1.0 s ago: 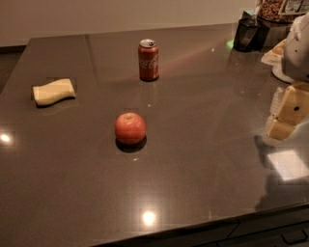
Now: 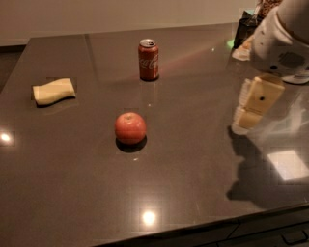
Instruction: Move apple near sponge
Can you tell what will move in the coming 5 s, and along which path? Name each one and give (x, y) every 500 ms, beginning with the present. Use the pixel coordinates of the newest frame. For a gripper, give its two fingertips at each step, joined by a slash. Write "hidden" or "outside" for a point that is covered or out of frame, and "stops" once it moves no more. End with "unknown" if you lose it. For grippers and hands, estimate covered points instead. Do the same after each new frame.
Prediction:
red apple: (130, 128) (130, 128) (130, 128) (130, 128) (130, 128) (130, 127) (130, 126) (126, 119) (112, 103) (88, 93) (78, 94)
robot gripper: (238, 131)/(235, 56) (199, 128)/(195, 58) (163, 134)/(157, 66) (153, 146)/(144, 79) (142, 158)/(131, 92) (138, 152)/(128, 99) (133, 146)/(126, 106) (124, 137)/(120, 105) (110, 121)/(107, 89) (84, 111)/(83, 80) (75, 111)/(75, 82)

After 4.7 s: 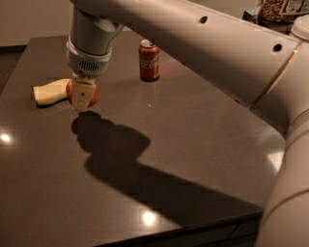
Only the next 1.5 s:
red apple: (83, 93) (76, 95) stops
robot gripper: (79, 110)/(78, 80) (74, 111)/(73, 83) (73, 112)/(73, 84) (75, 113)/(74, 85)

